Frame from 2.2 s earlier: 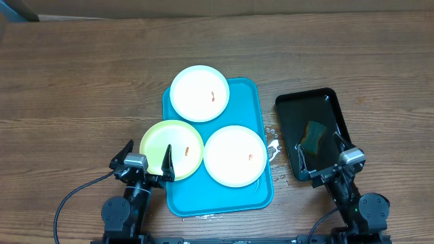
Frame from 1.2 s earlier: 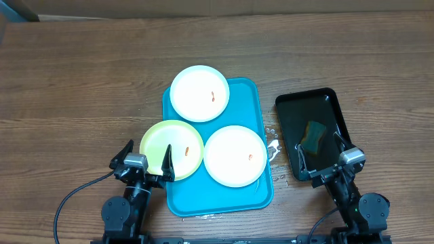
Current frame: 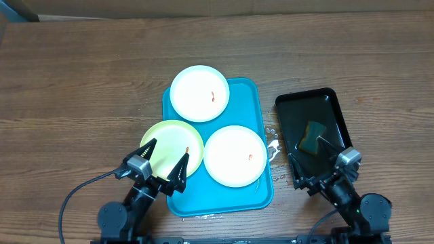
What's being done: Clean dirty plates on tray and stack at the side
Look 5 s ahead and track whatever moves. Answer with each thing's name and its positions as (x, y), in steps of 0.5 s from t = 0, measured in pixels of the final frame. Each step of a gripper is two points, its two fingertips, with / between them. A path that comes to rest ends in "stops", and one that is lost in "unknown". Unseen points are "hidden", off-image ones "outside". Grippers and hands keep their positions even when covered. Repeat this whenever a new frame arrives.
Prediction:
green and yellow sponge: (313, 138) hidden hidden hidden (309, 143) (313, 146) (315, 147) (315, 148) (315, 149) stops
robot's left gripper: (156, 140)/(186, 154) (147, 132)/(181, 143) (167, 140)/(191, 144) (158, 151)/(185, 155) (162, 152)/(189, 159) stops
robot's right gripper: (293, 152)/(322, 138) (312, 142)/(347, 133) (299, 128)/(330, 134) (298, 142)/(317, 149) (310, 140)/(313, 141) (313, 134)/(325, 138) (323, 136)/(332, 140) (312, 132)/(324, 136) (311, 154)/(323, 159) (310, 143)/(330, 151) (311, 141)/(323, 145)

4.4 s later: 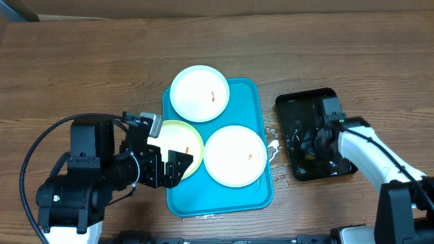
green and yellow sponge: (312, 148) (311, 149) (311, 150) (309, 149) (300, 141) (288, 143) (251, 149) (243, 158) (260, 152) (282, 144) (304, 140)
robot's left gripper: (161, 151)/(191, 158) (161, 150)/(191, 158) (160, 154)/(187, 159) (188, 163)/(206, 165) (204, 168)/(213, 167) (205, 160)/(208, 159) (204, 163)/(205, 163) (204, 165)/(205, 165) stops
robot's right gripper: (315, 150)/(322, 152) (311, 134)/(325, 139) (315, 146)/(315, 146) (315, 143)/(315, 143) (305, 142)/(305, 142) (298, 143)/(298, 143) (258, 148)/(258, 148) (248, 159)/(248, 159) (271, 151)/(271, 151) (295, 133)/(295, 133) (317, 133)/(317, 133)

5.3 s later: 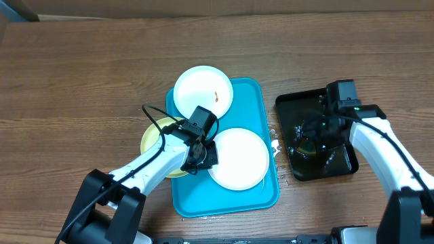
pinkish white plate: (238, 159) (239, 154) (254, 128) (300, 94) (300, 91) (299, 88) (301, 90) (296, 91) (233, 98) (171, 105) (110, 116)
robot's left gripper: (206, 163)/(209, 163) (208, 161)/(208, 161) (215, 114)/(216, 114) (268, 86)/(268, 86) (275, 83)/(275, 83) (278, 77)/(278, 77) (285, 78)/(285, 78) (289, 74)/(289, 74) (285, 77)/(286, 77) (191, 77)/(191, 77) (80, 134)/(80, 134)
robot's right gripper: (306, 133)/(320, 138) (312, 124)/(332, 131) (313, 129)/(334, 137) (328, 135)/(347, 147) (328, 137)/(348, 149) (328, 138)/(348, 150) stops

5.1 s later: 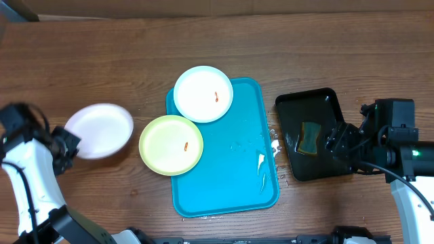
pinkish white plate: (99, 131) (86, 146) stops
yellow-green plate: (171, 145) (171, 145) (171, 145) (175, 145) (206, 155) (222, 161) stops
green and yellow sponge: (309, 138) (309, 138) (309, 138) (309, 138) (309, 138) (309, 141) (310, 146) (311, 151) stops
robot's left gripper: (74, 148)/(74, 148) (75, 166)/(85, 147) (125, 141)/(147, 136) (142, 147)/(144, 147) (179, 153)/(179, 153) (180, 153)/(200, 153) (179, 154)/(201, 153) (178, 153)/(203, 153) (179, 152)/(203, 151) (180, 151)/(202, 151) (183, 151)/(200, 151)
robot's right gripper: (328, 140)/(348, 152) (327, 140)/(348, 152) (328, 138)/(348, 150) (328, 138)/(348, 150) (328, 132)/(347, 143) (309, 135)/(325, 141) (314, 137)/(314, 137) (313, 145)/(330, 150) (314, 157)/(315, 157) (314, 140)/(327, 145) (317, 152)/(317, 152)

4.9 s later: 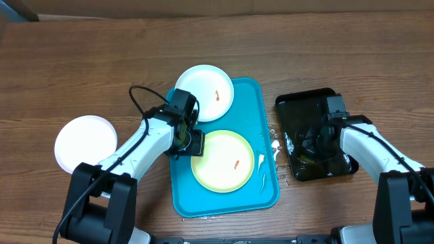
yellow-green plate: (222, 161) (222, 159) (226, 155) (228, 155) (231, 155) (231, 157) (229, 159) (232, 155) (257, 131) (292, 102) (308, 96)
green and yellow sponge: (309, 150) (311, 150) (295, 141) (272, 147) (249, 153) (259, 146) (294, 128) (313, 136) (313, 147) (314, 145) hidden
robot's left gripper: (183, 149)/(201, 150) (195, 153)/(195, 153) (199, 153)/(199, 153) (202, 154)/(202, 154) (202, 154)/(202, 154) (206, 157)/(206, 157) (201, 157)/(201, 157) (200, 147)/(200, 147) (214, 134)/(214, 134) (265, 89)/(265, 89) (293, 84)/(293, 84)
robot's right gripper: (317, 151)/(317, 151) (320, 153)/(320, 153) (277, 141)/(277, 141) (240, 151)/(240, 151) (262, 150)/(262, 150) (273, 151)/(273, 151) (301, 128)/(301, 128) (324, 138)/(327, 140) (316, 134)/(333, 144) (328, 139)/(347, 152) (328, 141)/(347, 154)

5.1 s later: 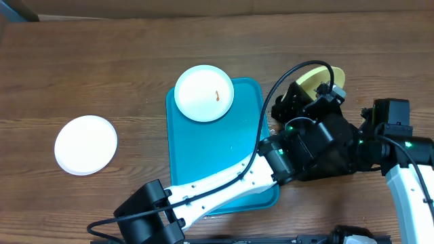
yellow-green plate: (311, 95) (306, 95) (298, 99) (287, 105) (184, 102) (78, 138) (81, 150) (85, 144) stops
bluish white plate: (204, 94) (204, 94) (204, 94) (204, 94) (204, 94) (204, 94) (204, 94) (204, 94) (204, 94) (203, 95) (212, 115)
robot's left gripper: (293, 83)/(293, 83) (290, 81)/(290, 81) (282, 83)/(282, 83) (268, 93)/(269, 93) (148, 103)/(148, 103) (56, 162)/(56, 162) (63, 166)/(73, 146) (131, 110)/(156, 102) (174, 109)/(190, 107) (175, 112)/(186, 111) (183, 121)/(183, 121)

